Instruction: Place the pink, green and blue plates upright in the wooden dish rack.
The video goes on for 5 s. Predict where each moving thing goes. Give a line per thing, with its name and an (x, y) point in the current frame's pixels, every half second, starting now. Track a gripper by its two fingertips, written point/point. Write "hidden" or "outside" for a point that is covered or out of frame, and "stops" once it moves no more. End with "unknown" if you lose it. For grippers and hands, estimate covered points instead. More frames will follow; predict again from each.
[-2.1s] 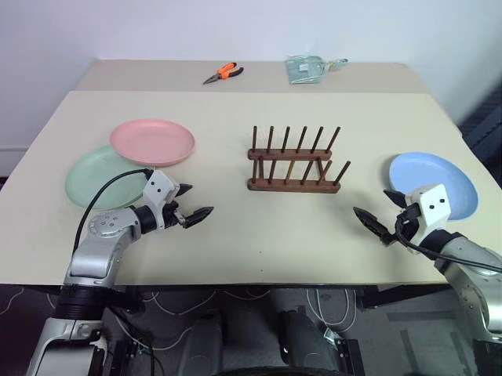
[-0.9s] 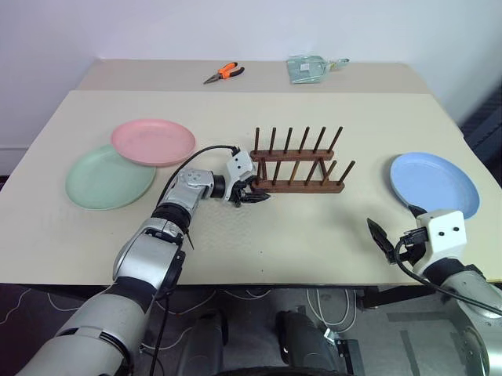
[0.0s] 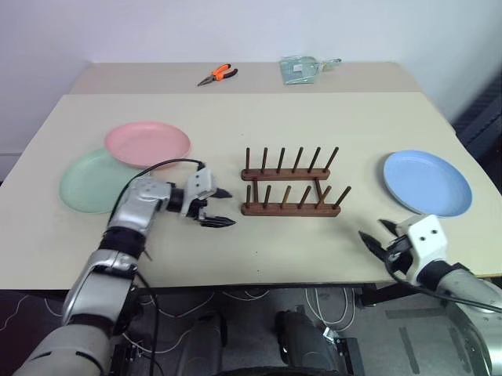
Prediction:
wooden dish rack: (291, 186) (301, 187) (298, 175) (296, 169) stops
pink plate: (147, 145) (162, 143) (158, 144) (155, 144) (155, 143) (160, 132) (204, 94) (305, 92) (331, 87) (374, 81) (366, 117)
green plate: (104, 179) (119, 175) (116, 176) (112, 178) stops
blue plate: (428, 183) (438, 192) (436, 190) stops
left gripper: (233, 196)/(236, 222) (257, 214)/(259, 223) (218, 182)/(220, 185) (164, 149)/(165, 145) (131, 144)/(133, 133) (145, 141)/(147, 133) (174, 104)/(174, 97) (272, 88)/(276, 83) (251, 95)/(264, 100) (217, 124)/(240, 146) (238, 158)/(254, 186)
right gripper: (358, 230)/(379, 219) (336, 221)/(344, 217) (329, 212)/(342, 203) (324, 214)/(342, 198) (320, 215)/(342, 196) (323, 207)/(346, 185) (334, 176)/(357, 153) (315, 118)/(321, 130) (327, 116)/(333, 119) (347, 116)/(356, 115) (345, 139)/(359, 137)

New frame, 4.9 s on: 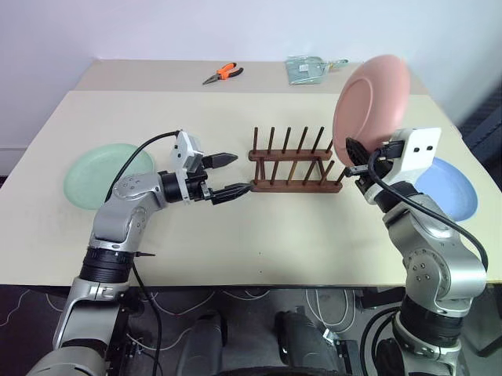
pink plate: (371, 112) (348, 138) (344, 138) (349, 139) (349, 139) (345, 138) (350, 139) (350, 139) (344, 138) stops
green plate: (109, 176) (109, 176) (106, 179) (108, 175) (129, 175) (257, 116) (261, 125) (324, 81) (330, 104) (317, 116) (308, 137)
left gripper: (238, 157)/(253, 186) (238, 162)/(255, 190) (125, 132)/(153, 135) (71, 197)/(80, 187) (92, 184)/(93, 176) (216, 96)/(220, 90) (218, 85)/(231, 80) (167, 110)/(195, 123) (220, 155)/(238, 175) (220, 161)/(238, 180) (223, 164)/(241, 184)
right gripper: (347, 138)/(356, 136) (336, 145)/(369, 141) (360, 94)/(416, 60) (282, 155)/(315, 117) (278, 157)/(311, 119) (267, 136)/(278, 149) (261, 151)/(267, 155) (305, 111)/(314, 110) (315, 115)/(323, 114) (303, 122)/(317, 121) (320, 111)/(357, 106)

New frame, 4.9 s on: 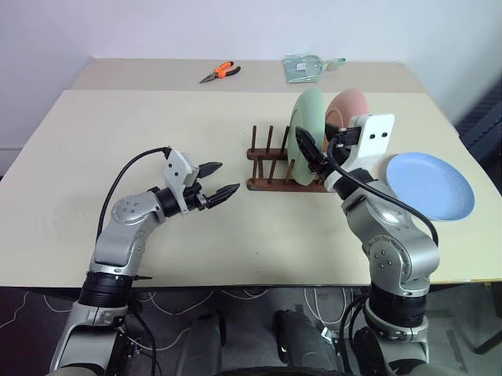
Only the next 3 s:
blue plate: (430, 186) (435, 190) (431, 181) (432, 169) (362, 138) (292, 107) (268, 128)
left gripper: (223, 164)/(241, 184) (226, 163)/(243, 185) (248, 175)/(261, 200) (242, 176)/(255, 201) (227, 174)/(242, 195) (212, 171)/(229, 190) (212, 171)/(229, 190)
right gripper: (296, 126)/(326, 123) (413, 52)/(480, 38) (409, 203)/(433, 191) (411, 183)/(418, 178) (350, 139)/(356, 135) (289, 94)/(293, 92) (267, 102)/(273, 101)

